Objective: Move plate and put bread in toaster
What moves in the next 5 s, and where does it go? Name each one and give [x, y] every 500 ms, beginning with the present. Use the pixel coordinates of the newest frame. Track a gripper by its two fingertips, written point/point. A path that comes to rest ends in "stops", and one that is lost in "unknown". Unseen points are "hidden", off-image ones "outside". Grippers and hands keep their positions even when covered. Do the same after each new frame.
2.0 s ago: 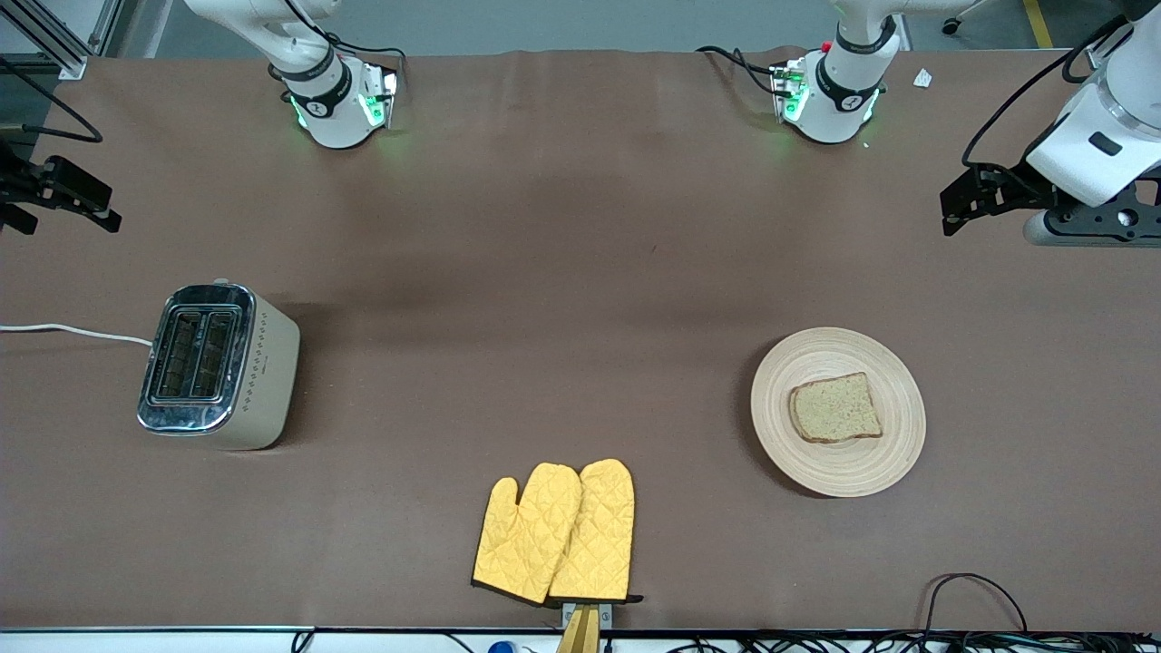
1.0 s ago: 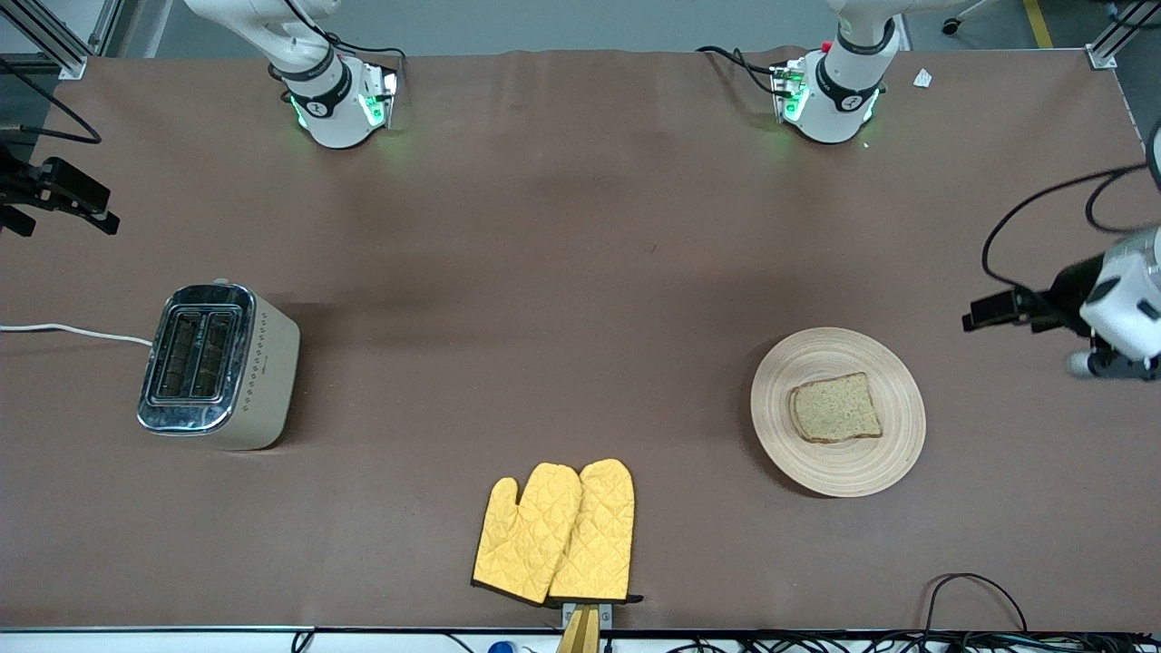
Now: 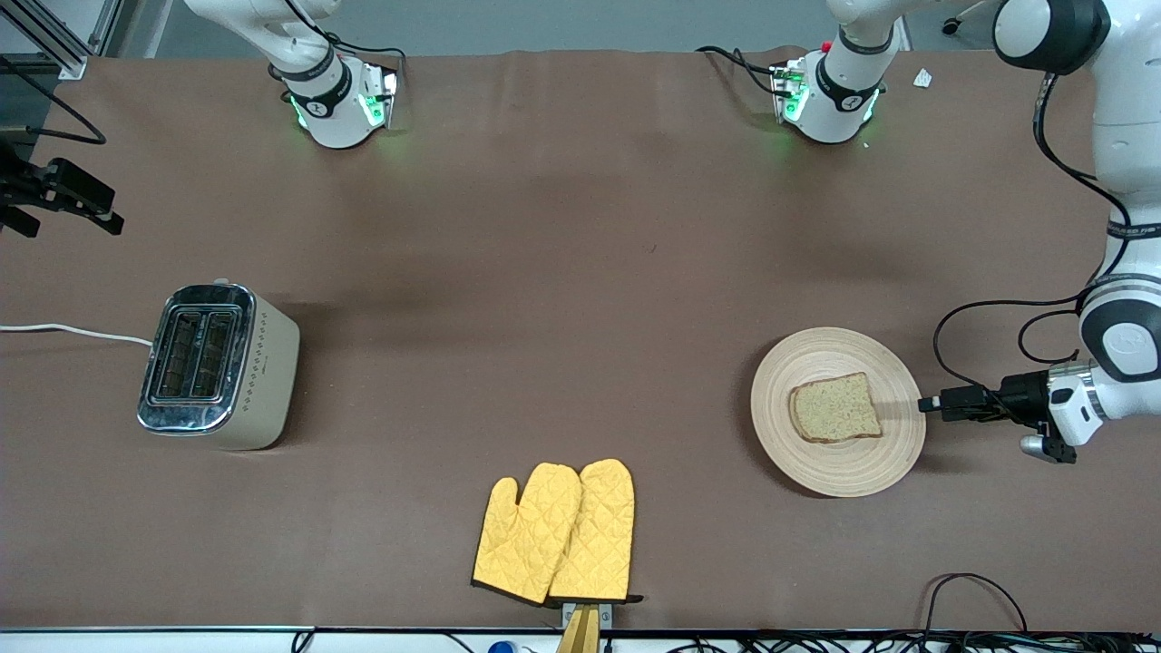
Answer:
round wooden plate: [838, 412] [838, 412] [828, 411] [795, 403] [724, 392] [638, 374] [594, 361] [578, 353] [564, 346] stops
slice of bread: [836, 408] [836, 408] [827, 407] [793, 400] [724, 391] [638, 373] [594, 361] [578, 353] [564, 346] stops
robot's left gripper: [920, 407]/[943, 416] [904, 410]/[914, 416] [897, 412]/[900, 414] [863, 409]/[865, 411] [796, 401]/[797, 403] [696, 385]/[698, 387] [642, 368]/[644, 370] [625, 356]/[632, 363] [681, 403]/[701, 412] [764, 427]/[793, 429] [833, 373]/[886, 375]
robot's right gripper: [39, 230]/[118, 228] [40, 230]/[119, 228] [41, 230]/[119, 228] [41, 230]/[120, 228] [45, 226]/[123, 224] [45, 225]/[123, 223] [123, 267]/[193, 261] [317, 318]/[376, 320] [447, 345]/[499, 348] [492, 341]/[536, 344] [512, 339]/[538, 341]

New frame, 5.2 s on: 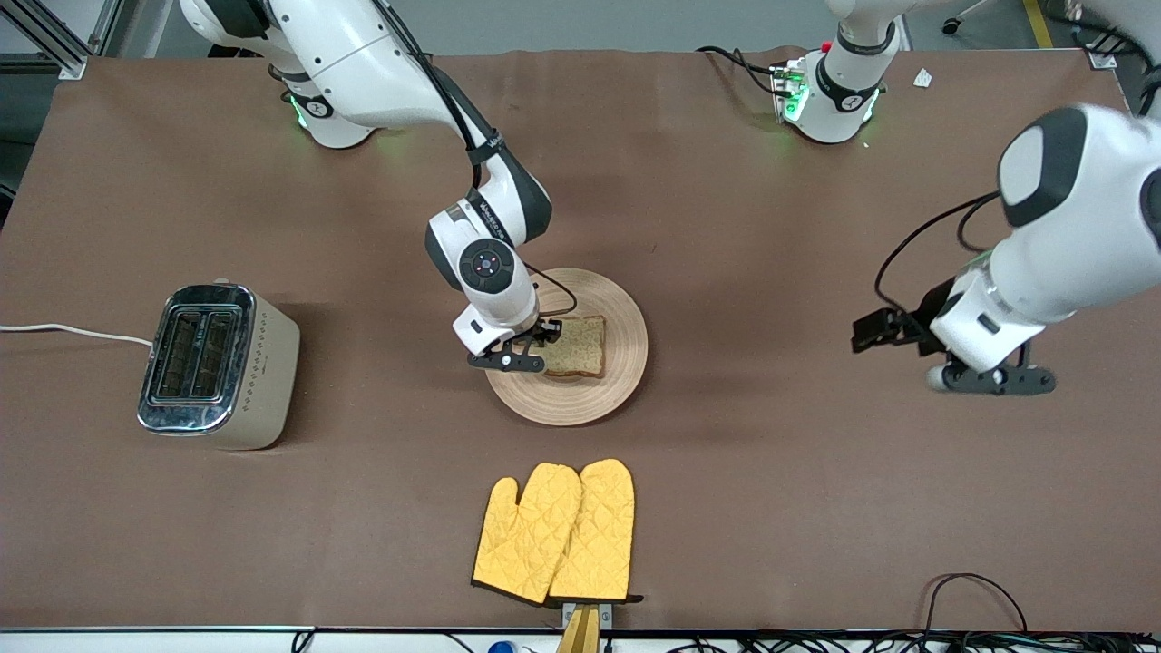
slice of bread: [564, 346] [543, 353] [522, 361] [480, 364] [331, 350] [243, 353] [198, 367] hidden hidden hidden [210, 361]
robot's left gripper: [858, 344]/[919, 347] [906, 278]/[984, 281] [934, 219]/[1016, 218] [948, 205]/[1026, 202] stops
robot's right gripper: [516, 340]/[539, 342] [531, 342]/[533, 342] [524, 343]/[526, 343] [453, 343]/[456, 344] [286, 331]/[289, 331] [151, 328]/[155, 328] [109, 329]/[113, 329] [141, 341]/[144, 341] [180, 346]/[183, 346] [182, 336]/[228, 346] [133, 298]/[203, 313]

